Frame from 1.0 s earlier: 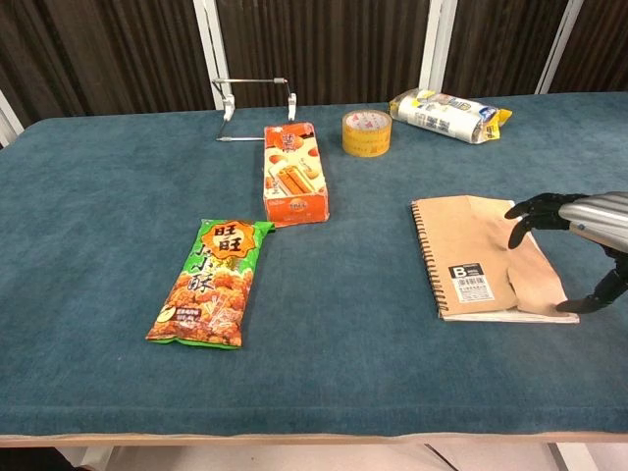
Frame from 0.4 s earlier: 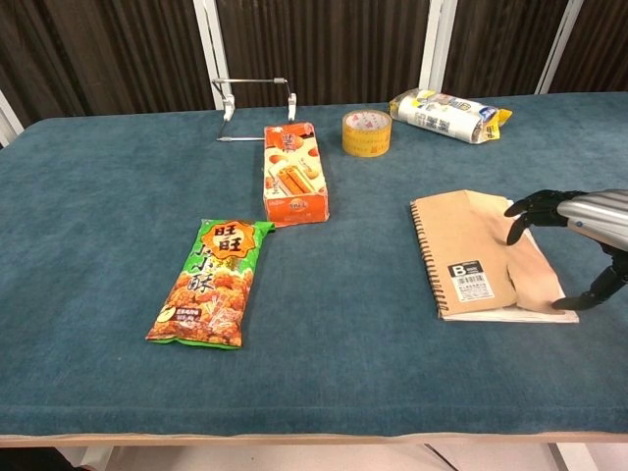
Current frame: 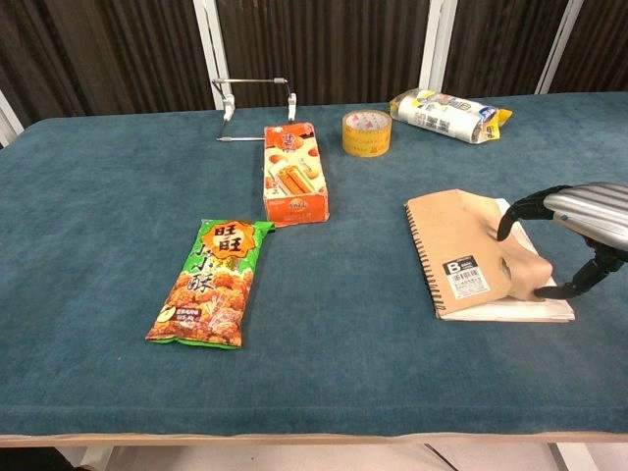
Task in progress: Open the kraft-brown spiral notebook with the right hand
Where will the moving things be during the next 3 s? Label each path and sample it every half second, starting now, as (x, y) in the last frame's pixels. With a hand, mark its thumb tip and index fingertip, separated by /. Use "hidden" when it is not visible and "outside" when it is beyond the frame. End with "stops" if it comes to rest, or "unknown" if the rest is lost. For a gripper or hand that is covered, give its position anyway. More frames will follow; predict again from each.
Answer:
kraft-brown spiral notebook: (485, 257) (480, 256) (471, 250) (442, 251) (430, 253) stops
black and silver robot hand: (535, 292)/(499, 238) (510, 246)/(499, 225) (435, 214)/(426, 195) (378, 221)/(345, 147) (400, 198)/(382, 103) outside outside

